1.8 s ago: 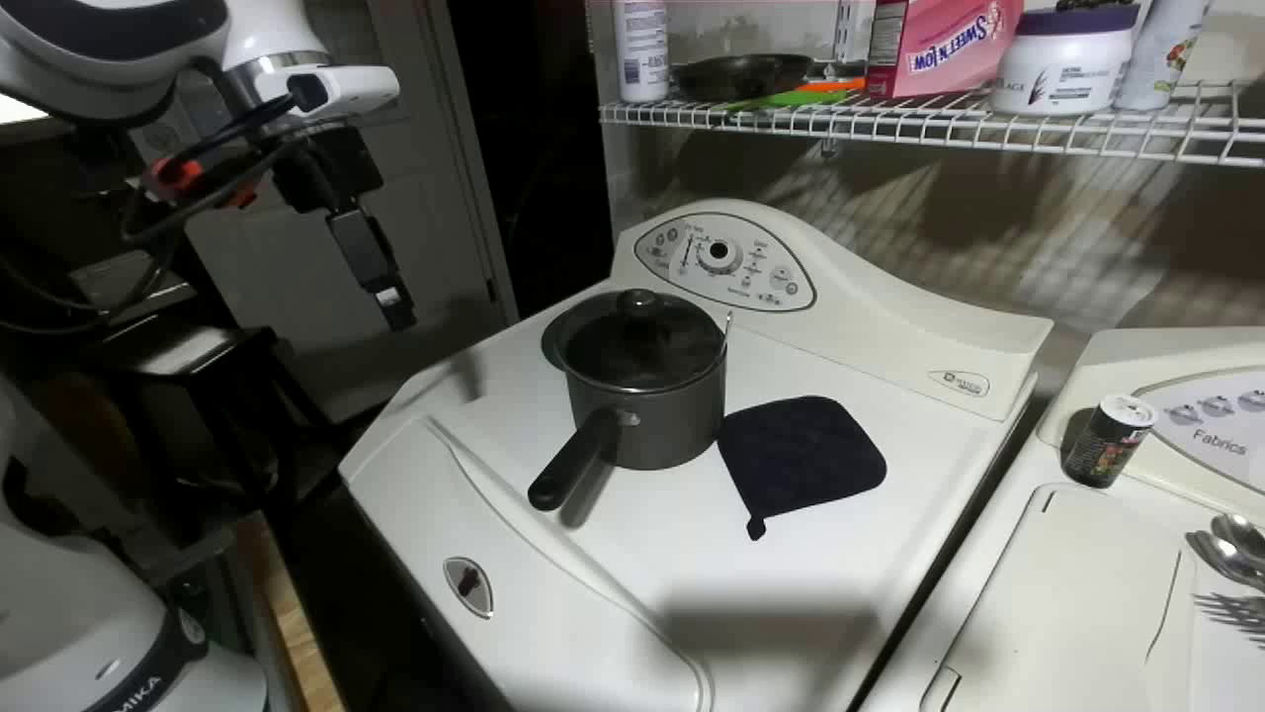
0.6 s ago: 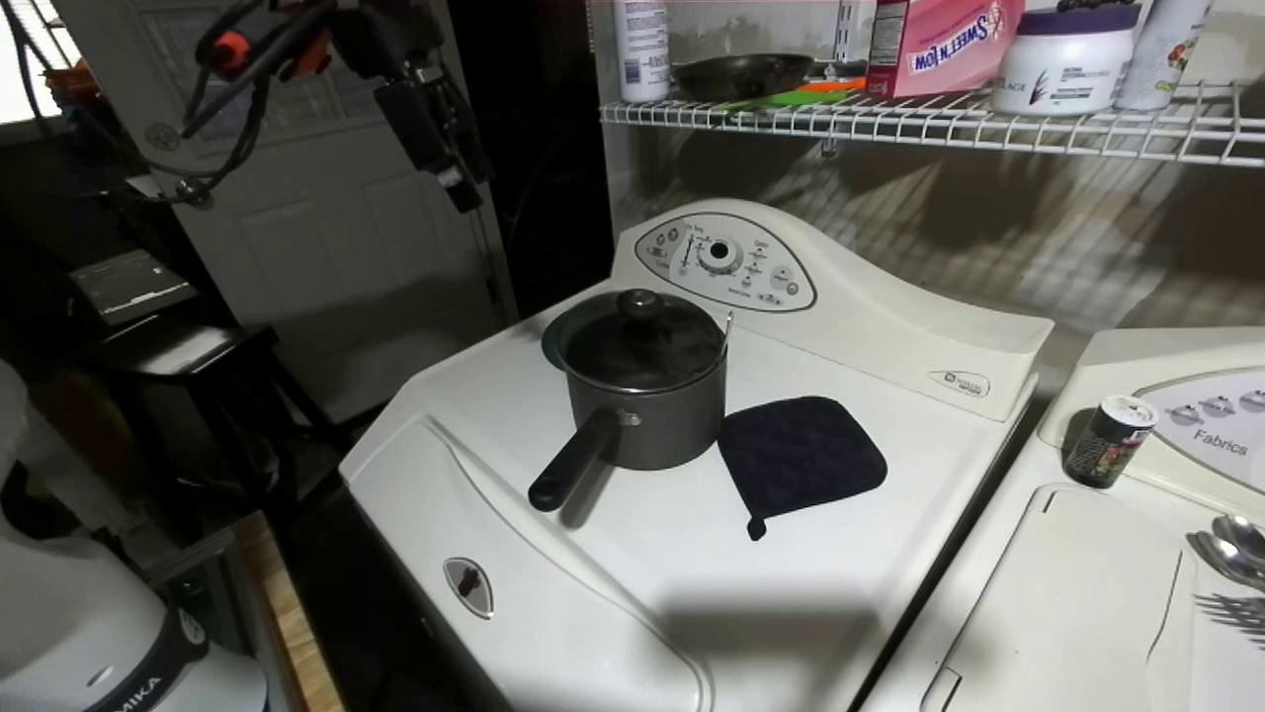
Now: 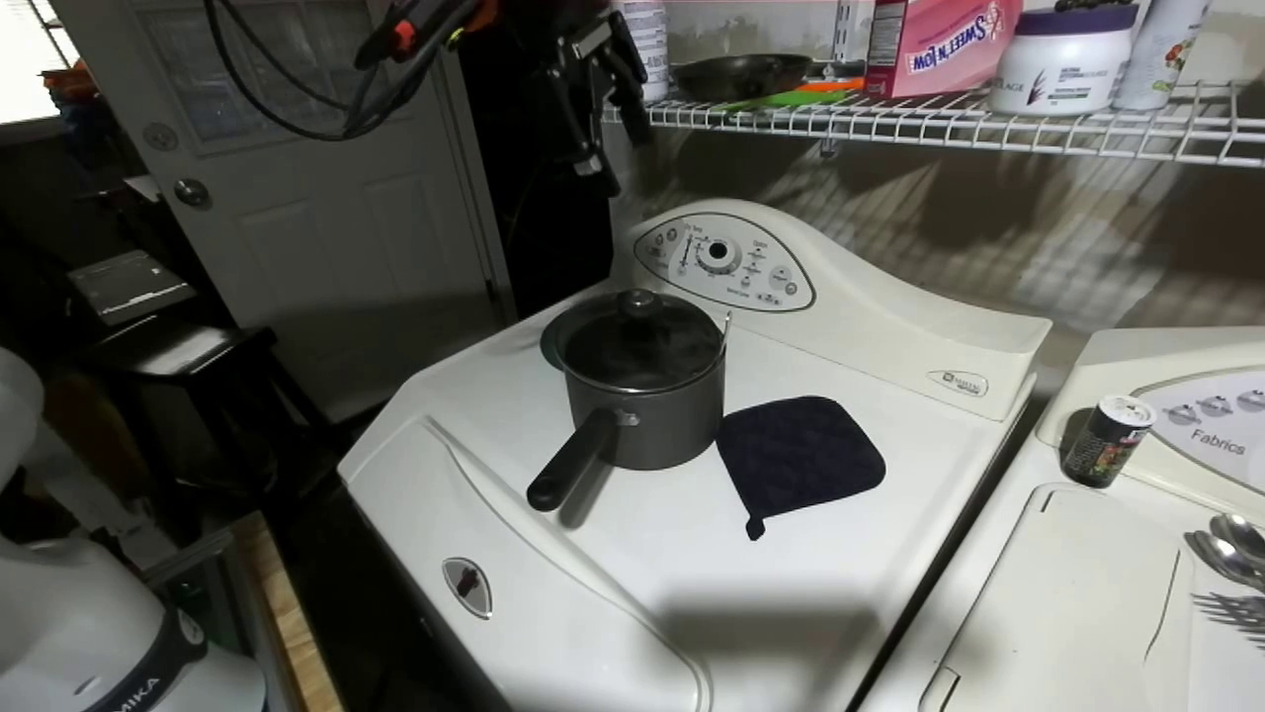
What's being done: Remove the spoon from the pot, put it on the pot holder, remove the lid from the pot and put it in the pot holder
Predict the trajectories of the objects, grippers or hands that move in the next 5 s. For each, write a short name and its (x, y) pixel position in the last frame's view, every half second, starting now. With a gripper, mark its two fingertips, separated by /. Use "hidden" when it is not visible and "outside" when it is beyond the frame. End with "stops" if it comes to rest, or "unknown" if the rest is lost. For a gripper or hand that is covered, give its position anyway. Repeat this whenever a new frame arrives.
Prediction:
gripper: (614, 193)/(647, 147) (690, 209)/(711, 169) (697, 210)/(707, 175) (703, 217)/(675, 197) (731, 243)/(670, 228) (738, 278)/(663, 265) (712, 303)/(637, 281) (729, 307)/(649, 288) (763, 303)/(681, 290) (774, 326)/(695, 311) (760, 333)/(712, 323)

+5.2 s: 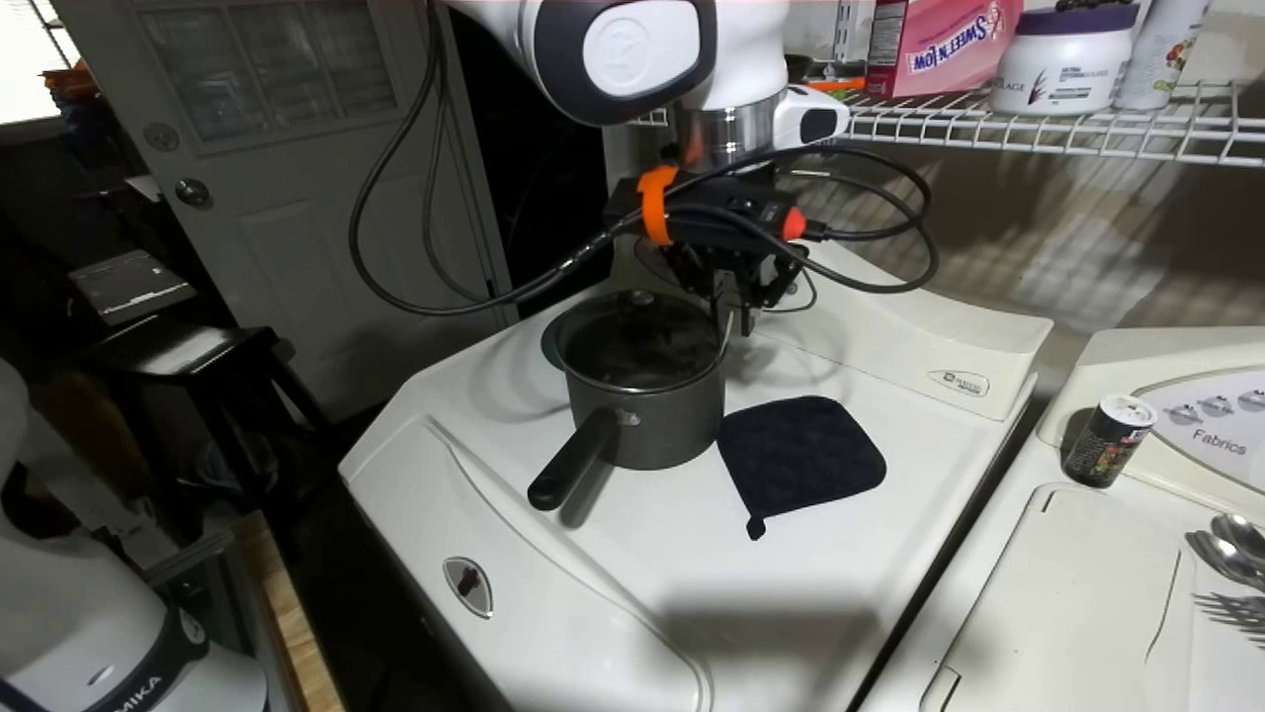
metal spoon: (708, 372) (714, 368) (718, 363) (726, 353) (732, 344) (738, 329) (742, 315) (744, 305) (747, 295) (755, 282) (763, 269)
dark gray saucepan: (638, 394) (643, 394) (645, 394) (647, 394) (651, 396) (653, 396) (655, 396) stops
dark quilted pot holder: (798, 457) (803, 457) (805, 457) (809, 457) (811, 457) (813, 457) (815, 459) (819, 460) stops
gripper: (750, 332)/(720, 326) (737, 323)/(733, 323) (739, 319)/(735, 319) (744, 308)/(740, 308) (748, 299)/(745, 299) (751, 280)/(748, 280) (753, 264)/(749, 264) (755, 255)/(751, 255) (759, 242)/(755, 242) (764, 234)/(760, 234) (774, 210)/(770, 210)

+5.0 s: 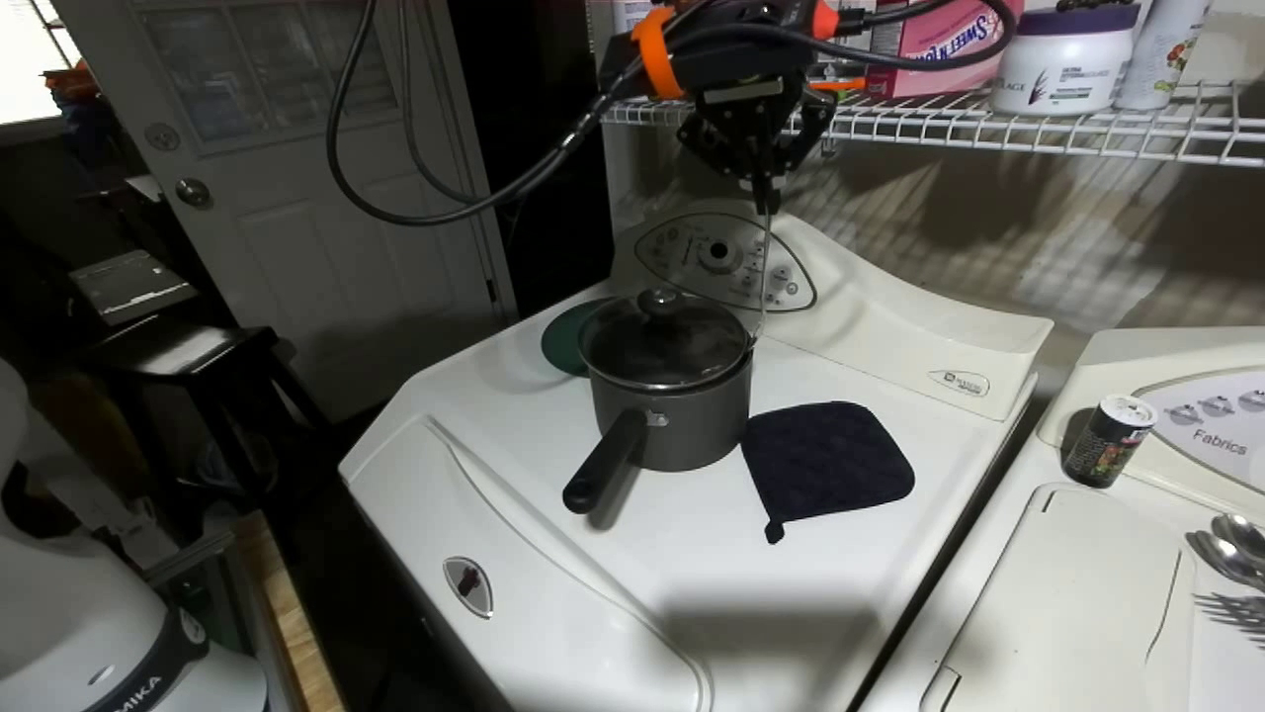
metal spoon: (763, 269) (781, 257) (800, 253) (819, 290) (836, 324) (844, 341) (850, 352) (848, 366) (846, 372) (841, 379) (803, 412)
gripper: (774, 210)/(770, 210) (790, 194)/(786, 194) (816, 190)/(812, 190) (845, 240)/(841, 239) (863, 289)/(860, 287) (873, 316)/(870, 313) (877, 335)/(874, 333) (878, 346)/(876, 343) (871, 352)/(869, 349) (877, 362)/(865, 348) (915, 360)/(868, 313)

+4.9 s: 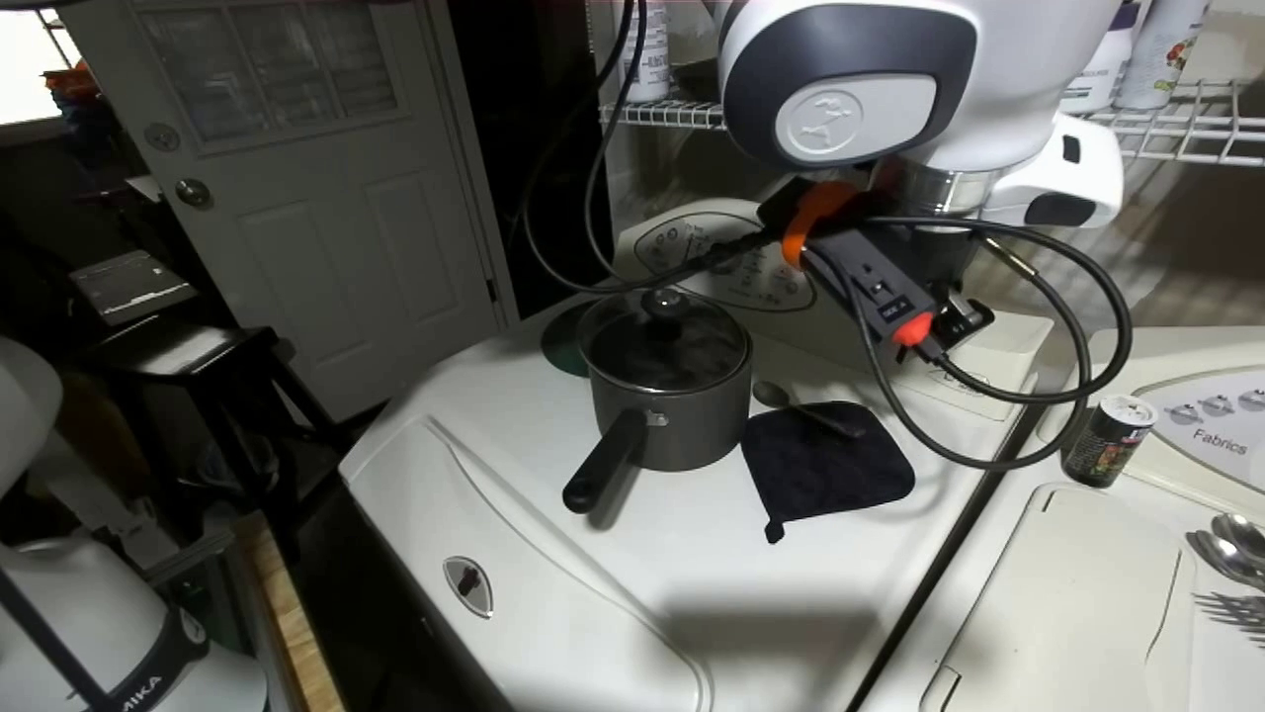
gripper: (904, 361)/(866, 322) (944, 349)/(873, 288) (965, 285)/(879, 236) (896, 227)/(807, 200) (737, 264)/(666, 239) (671, 309)/(607, 275) (676, 323)/(611, 290) (681, 321)/(624, 295) (682, 320)/(631, 299) (694, 315)/(628, 289) (684, 311)/(642, 295)

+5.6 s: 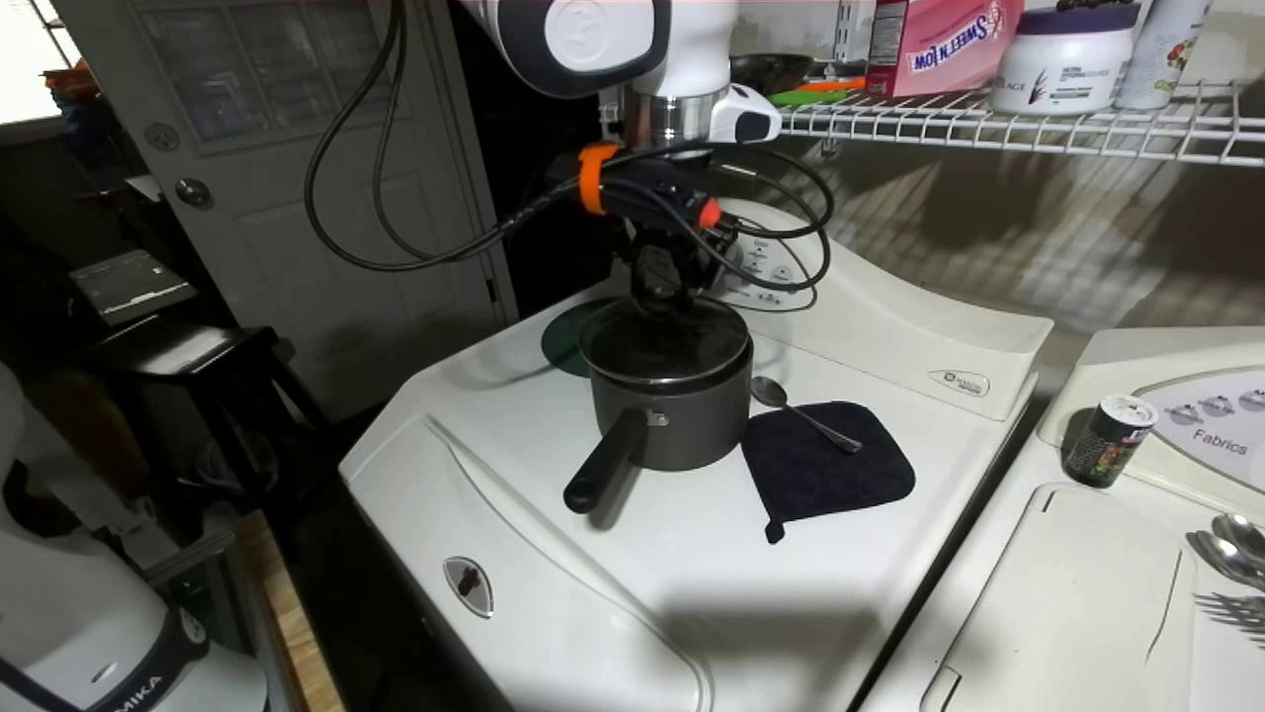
glass lid with black knob: (664, 334) (676, 324) (694, 319) (756, 353) (818, 386) (865, 423) (852, 473) (835, 483) (817, 494) (812, 501) (815, 506)
gripper: (684, 310)/(642, 295) (687, 300)/(644, 285) (715, 281)/(670, 265) (822, 257)/(768, 234) (892, 320)/(834, 288) (892, 398)/(840, 361) (880, 450)/(832, 409) (860, 471)/(816, 430) (839, 480)/(798, 440) (838, 489)/(798, 449) (850, 491)/(796, 439)

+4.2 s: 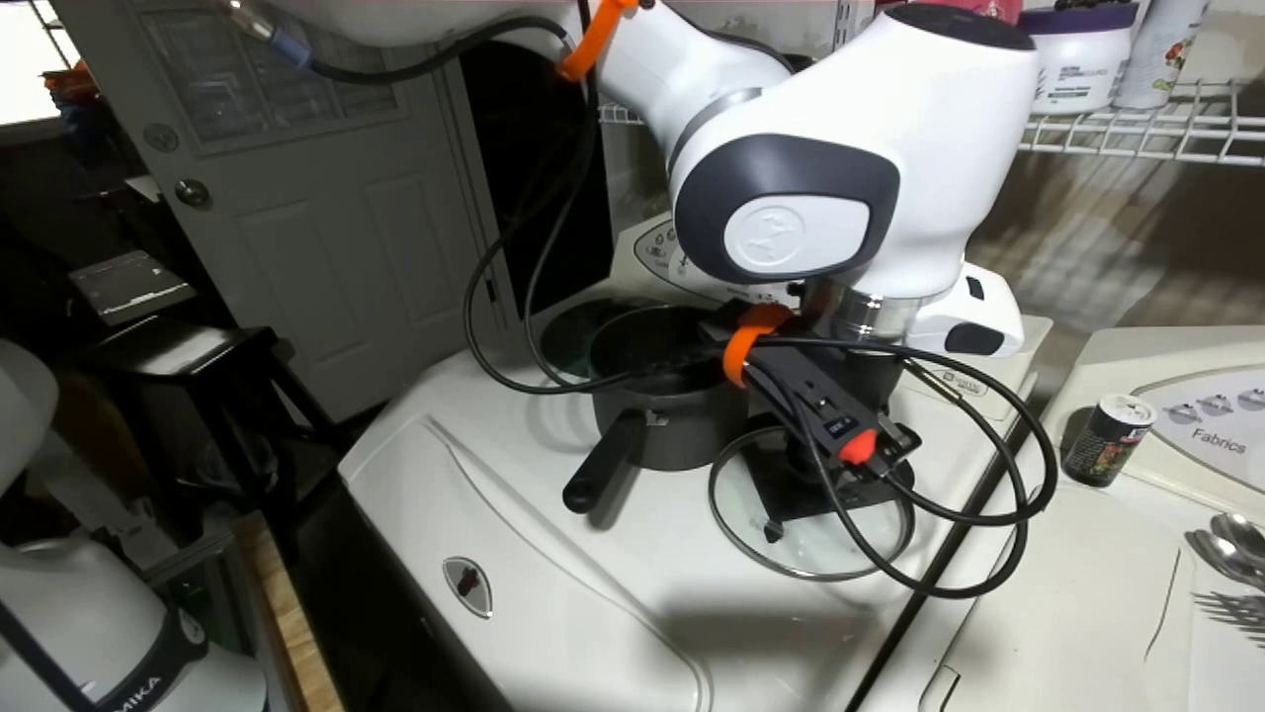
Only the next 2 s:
gripper: (836, 486)/(796, 446) (839, 489)/(799, 449) (854, 489)/(797, 434) (885, 431)/(809, 372) (898, 281)/(805, 245)

